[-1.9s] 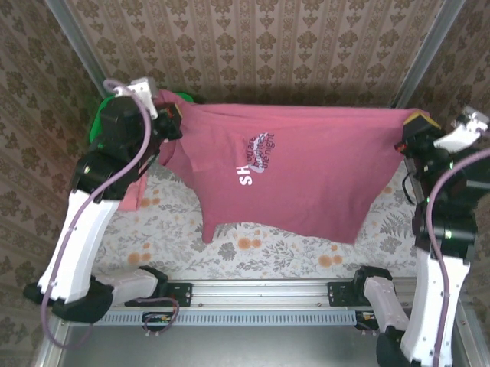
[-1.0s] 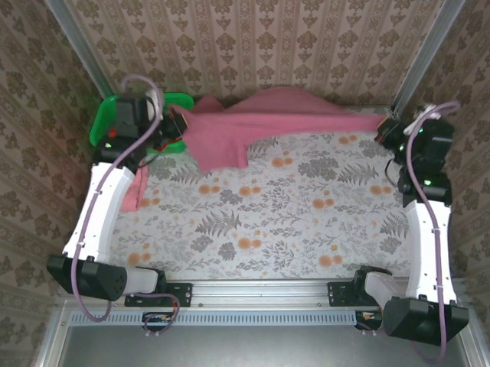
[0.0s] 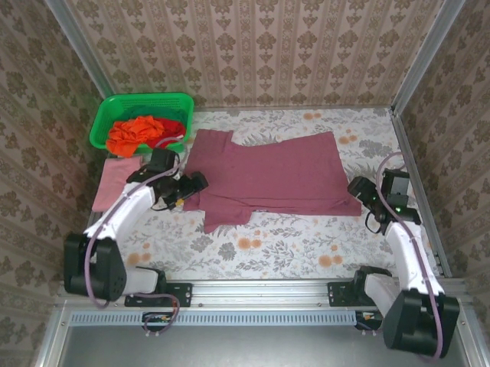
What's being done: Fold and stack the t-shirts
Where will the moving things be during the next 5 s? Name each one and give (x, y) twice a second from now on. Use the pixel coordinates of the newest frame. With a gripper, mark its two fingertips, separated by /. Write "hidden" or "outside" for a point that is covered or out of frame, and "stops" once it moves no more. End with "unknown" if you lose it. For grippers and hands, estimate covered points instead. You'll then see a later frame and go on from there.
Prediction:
mauve t-shirt: (268, 177) (268, 177) (268, 177) (268, 178) (266, 182) (264, 187) (263, 182) stops
robot's left gripper: (184, 199)/(204, 186) (171, 189)/(192, 174) (156, 197)/(175, 178) (156, 201)/(174, 183) (157, 204)/(175, 186) (183, 205)/(200, 191) (201, 177)/(217, 165) (201, 171)/(219, 158) (190, 181)/(214, 171) (181, 215)/(203, 201) (196, 229)/(212, 218)
robot's right gripper: (354, 185)/(372, 198) (261, 203)/(277, 196) (207, 230)/(215, 215) (209, 232)/(209, 231) (206, 266)/(206, 265) (211, 262)/(211, 261) (212, 248)/(212, 246) (215, 239)/(223, 219) (275, 175)/(292, 174) (305, 157)/(318, 165) (305, 153)/(317, 162)

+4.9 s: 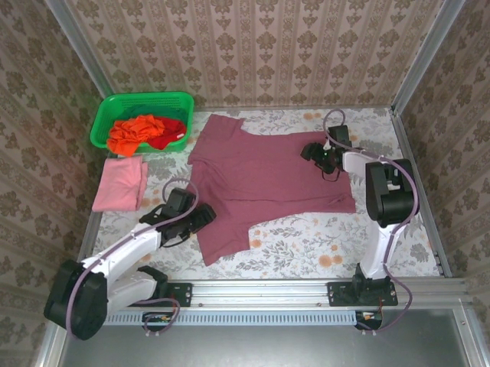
robot's left gripper: (195, 227)/(211, 215) (194, 231)/(207, 222) (197, 233)/(207, 227) (201, 233)/(201, 233) (201, 230)/(202, 230) (201, 233)/(208, 228) (195, 240)/(203, 234) (198, 240)/(198, 240) (199, 236)/(199, 236) (198, 236)/(199, 236) (195, 233)/(195, 233)
robot's right gripper: (304, 155)/(317, 163) (307, 150)/(320, 159) (307, 155)/(320, 163) (310, 155)/(323, 164) (344, 177)/(359, 187) (342, 201)/(356, 211) (339, 198)/(353, 208) (339, 198)/(353, 208) (341, 198)/(353, 207) (336, 195)/(341, 199) (350, 191)/(350, 191)

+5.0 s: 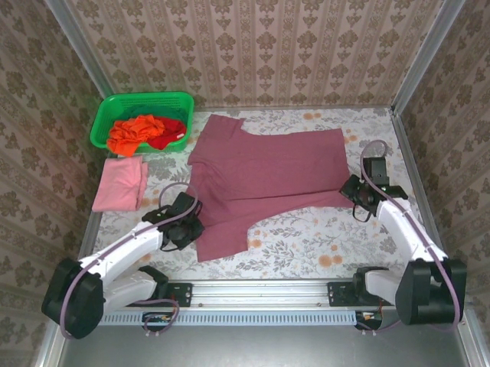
mauve t-shirt: (261, 179) (264, 185) (265, 187) (265, 186) (267, 179) (267, 170) (267, 167) (268, 167) (269, 166) (270, 166) (270, 170)
robot's left gripper: (195, 233)/(195, 233) (193, 235)/(193, 235) (192, 235)/(193, 235) (192, 233)/(193, 233) (190, 220)/(190, 220) (189, 194)/(189, 193) (193, 177)/(193, 177) (196, 175)/(196, 175) (200, 175)/(200, 175) (195, 176)/(207, 170) (212, 173)/(234, 165)
robot's right gripper: (350, 191)/(350, 191) (343, 215)/(356, 226) (344, 229)/(352, 237) (349, 227)/(350, 227) (355, 216)/(355, 216) (352, 191)/(352, 191) (352, 183)/(352, 183) (349, 182)/(349, 182) (348, 179)/(348, 179) (340, 170)/(356, 180) (323, 173)/(340, 181)

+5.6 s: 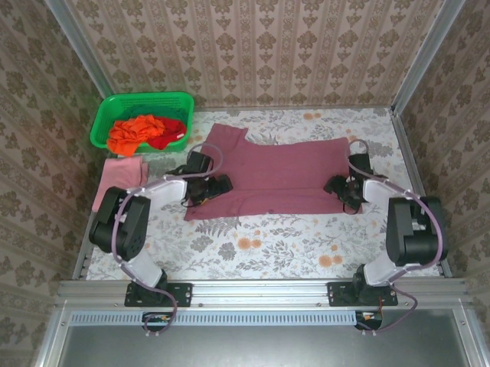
mauve t-shirt: (271, 175) (270, 183) (270, 190) (269, 195) stops
robot's left gripper: (206, 198)/(227, 188) (198, 215)/(222, 204) (189, 159)/(213, 156) (206, 149)/(219, 154) (204, 157)/(214, 160) (208, 159)/(208, 159) (208, 159)/(208, 159) (208, 159)/(208, 159) (208, 159)/(209, 159) (206, 151)/(212, 153) (205, 154)/(213, 156)
robot's right gripper: (329, 190)/(345, 201) (333, 205)/(349, 218) (323, 169)/(341, 179) (320, 172)/(337, 181) (320, 173)/(338, 182) (323, 174)/(341, 183) (339, 160)/(351, 167) (344, 156)/(354, 161) (349, 158)/(354, 160) stops

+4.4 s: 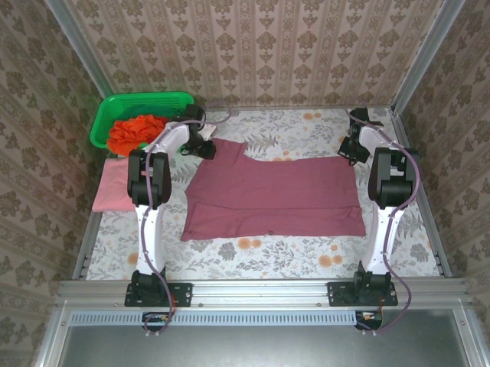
mauve t-shirt: (269, 195) (269, 195) (269, 195) (269, 195) (270, 195) (270, 194) (271, 193) (272, 195) (272, 202) (271, 213) (272, 214)
robot's left gripper: (206, 155)/(211, 157) (205, 154)/(213, 156) (208, 156)/(209, 156) (208, 156)/(209, 157) (209, 156)/(209, 157) (209, 157)/(209, 157) (208, 143)/(208, 143) (208, 149)/(208, 149) (203, 165)/(203, 165) (199, 184)/(199, 184) (196, 200)/(197, 200)
robot's right gripper: (351, 159)/(351, 159) (351, 159)/(351, 159) (348, 158)/(352, 160) (344, 154)/(353, 159) (345, 154)/(351, 157) (347, 156)/(348, 156) (354, 148)/(354, 148) (358, 155)/(359, 155) (363, 174)/(363, 174) (365, 197)/(365, 197) (365, 203)/(365, 203)

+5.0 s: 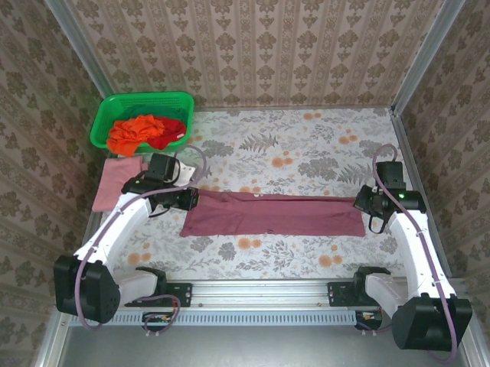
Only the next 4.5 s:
robot's left gripper: (196, 200)/(197, 200) (197, 205)/(197, 205) (189, 213)/(205, 214) (173, 207)/(198, 201) (164, 221)/(186, 208) (166, 221)/(188, 208) (170, 219)/(191, 206) (192, 201)/(212, 193) (213, 213)/(229, 207) (217, 201)/(233, 195)
robot's right gripper: (365, 203)/(365, 203) (365, 211)/(366, 211) (352, 208)/(370, 217) (282, 196)/(301, 195) (225, 200)/(233, 197) (231, 200)/(232, 200) (243, 199)/(243, 199) (246, 192)/(262, 190) (296, 196)/(312, 199) (330, 211)/(345, 219)

